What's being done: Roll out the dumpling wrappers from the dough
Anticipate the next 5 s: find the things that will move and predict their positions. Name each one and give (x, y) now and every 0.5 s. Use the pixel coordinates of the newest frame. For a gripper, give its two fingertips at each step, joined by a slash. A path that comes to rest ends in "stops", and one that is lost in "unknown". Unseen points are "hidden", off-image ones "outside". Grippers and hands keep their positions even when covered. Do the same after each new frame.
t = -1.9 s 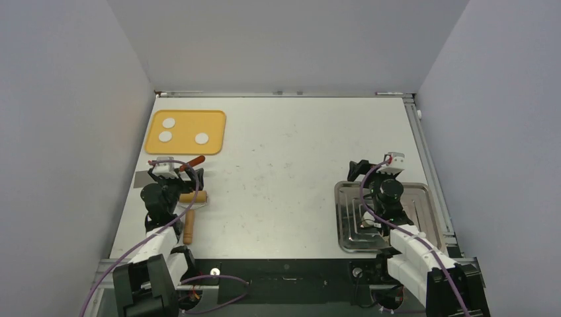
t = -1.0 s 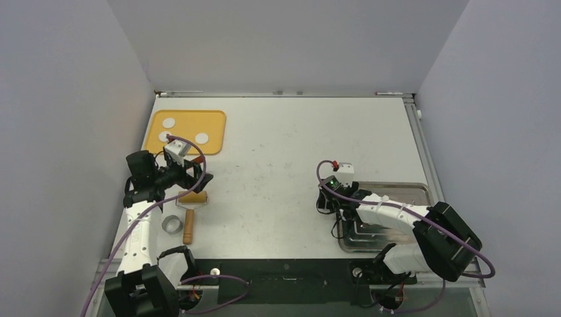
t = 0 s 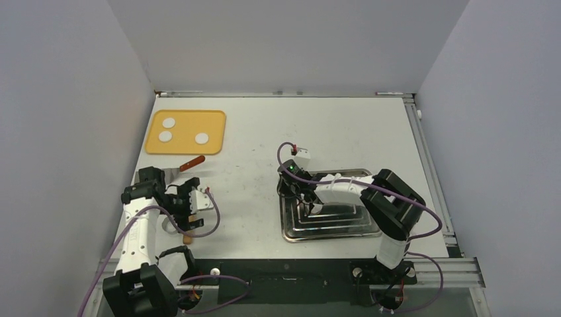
wooden dough roller: (191, 214) (191, 214) (191, 214) (191, 214) (196, 210) (200, 207) (202, 204) (214, 192) (226, 177) (235, 173) (239, 176)
robot's left gripper: (200, 198)/(203, 223) (201, 214)/(194, 240) (185, 210)/(174, 233) (196, 219)/(184, 240) (206, 219)/(198, 233) (234, 202)/(227, 217) (220, 204)/(218, 211) (231, 192)/(231, 196) (243, 168)/(244, 172) (249, 162)/(250, 166) (253, 165)/(254, 169)
robot's right gripper: (280, 186)/(280, 186) (271, 178)/(280, 178) (273, 173)/(287, 171) (274, 181)/(289, 178) (269, 183)/(284, 179) (272, 180)/(288, 175) (274, 181)/(290, 176) (267, 176)/(285, 174) (244, 174)/(255, 174) (246, 168)/(255, 169) (250, 154)/(259, 156)

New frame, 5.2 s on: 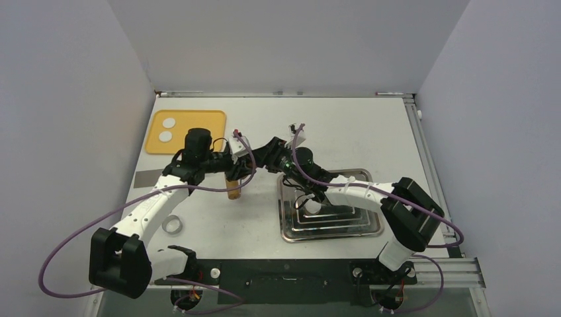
steel tray: (330, 206) (330, 206) (330, 206) (330, 206) (327, 203) (324, 201) (312, 193) (304, 189) (299, 191) (297, 195) (297, 195)
wooden dough roller: (240, 177) (243, 179) (270, 181) (319, 165) (329, 171) (333, 179) (317, 180) (297, 180) (290, 180) (292, 182) (285, 176)
white dough ball: (313, 206) (313, 206) (313, 206) (313, 206) (311, 203) (308, 200) (296, 193) (286, 190) (283, 192) stops
robot's left gripper: (254, 165)/(256, 169) (256, 165)/(258, 169) (258, 155)/(265, 170) (273, 157)/(284, 173) (285, 162)/(292, 177) (284, 163)/(285, 172) (256, 156)/(259, 165) (250, 149)/(259, 162) (250, 170)/(259, 175) (252, 169)/(258, 172) (251, 146)/(259, 153)
robot's right gripper: (246, 155)/(254, 157) (248, 155)/(252, 156) (274, 160)/(278, 160) (323, 139)/(328, 139) (342, 149)/(348, 149) (331, 159)/(337, 157) (306, 156)/(311, 154) (283, 157)/(287, 154) (277, 164)/(280, 160) (277, 169)/(280, 165) (275, 151)/(278, 147)

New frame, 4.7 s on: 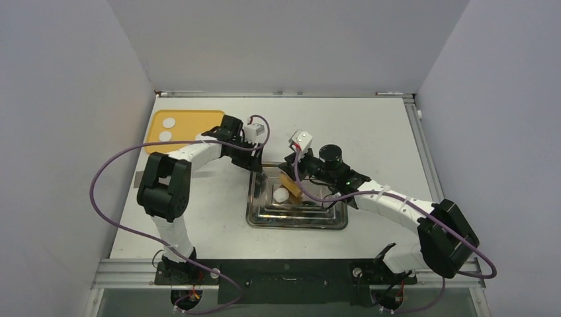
wooden dough roller: (292, 181) (280, 172) (270, 175) (268, 172) (268, 168) (269, 168) (270, 170) (274, 177) (278, 183) (280, 186) (282, 188)
robot's left gripper: (251, 167)/(261, 171) (256, 143)/(261, 161) (270, 159)/(271, 176) (274, 171)/(274, 175) (273, 167)/(274, 172) (273, 167)/(274, 171) (268, 161)/(272, 177) (248, 167)/(260, 174) (246, 172)/(255, 174) (253, 171)/(255, 171) (259, 168)/(261, 168)
robot's right gripper: (279, 165)/(282, 160) (272, 150)/(274, 146) (257, 161)/(258, 156) (255, 156)/(256, 151) (260, 166)/(266, 152) (259, 160)/(261, 153) (262, 163)/(263, 159) (271, 173)/(272, 168) (270, 180)/(272, 175) (274, 184)/(277, 179) (274, 184)/(276, 179)

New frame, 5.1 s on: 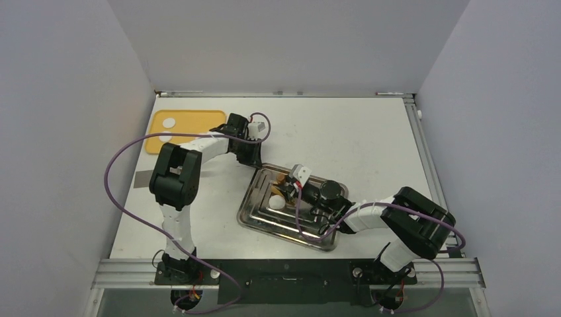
steel tray: (294, 207) (294, 204) (292, 199) (290, 196) (288, 194) (288, 194) (288, 191) (288, 187) (288, 184) stops
wooden dough roller: (282, 188) (290, 175) (283, 174) (276, 178) (269, 182) (268, 190) (265, 198) (269, 203) (266, 197) (263, 193) (264, 191)
white dough ball: (277, 202) (279, 202) (277, 199) (274, 198) (272, 196) (271, 197) (271, 194) (271, 189) hidden hidden hidden
robot's left gripper: (259, 168)/(261, 168) (258, 169)/(258, 169) (240, 171)/(244, 172) (247, 156)/(254, 167) (255, 158)/(259, 168) (258, 165)/(259, 167) (258, 163)/(258, 165) (258, 159)/(258, 161) stops
robot's right gripper: (273, 185)/(276, 180) (283, 167)/(286, 163) (269, 160)/(272, 155) (264, 168)/(266, 163) (261, 181)/(263, 176) (261, 190)/(263, 185) (260, 191)/(261, 186) (263, 197)/(264, 192) (253, 185)/(254, 180) (258, 191)/(259, 186) (259, 191)/(261, 186)

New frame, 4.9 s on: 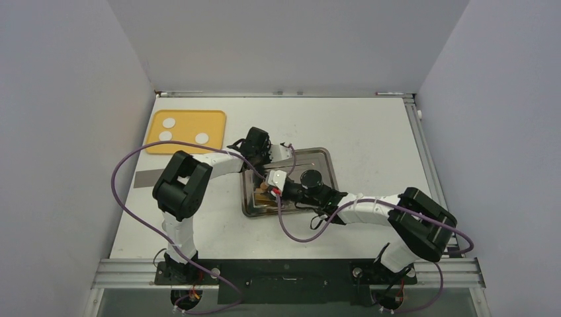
wooden dough roller: (265, 193) (262, 180) stops
robot's right gripper: (260, 193)/(262, 187) (255, 178)/(256, 172) (262, 183)/(263, 178) (263, 179)/(265, 174) (263, 176)/(265, 171) (264, 182)/(266, 177) (261, 183)/(263, 178) (262, 189)/(264, 184) (264, 189)/(265, 183) (261, 185)/(263, 180) (261, 184)/(263, 179)

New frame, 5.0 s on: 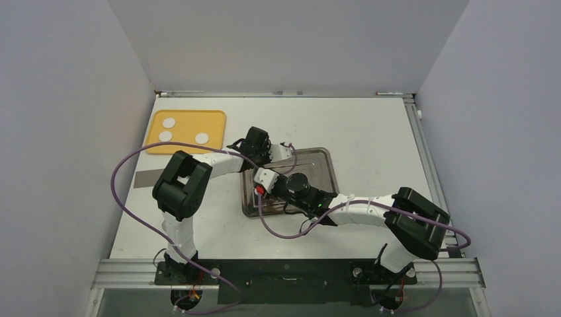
wooden dough roller: (265, 180) (265, 183) (265, 183) (265, 178) (264, 179) (262, 189) (265, 192) (272, 183) (269, 179) stops
robot's right gripper: (260, 185)/(262, 180) (260, 183)/(263, 178) (260, 184)/(263, 179) (259, 186)/(262, 180) (254, 184)/(257, 179) (256, 195)/(259, 190) (260, 197)/(263, 192) (270, 175)/(273, 171) (265, 184)/(267, 180) (262, 178)/(264, 173) (263, 177)/(266, 173)

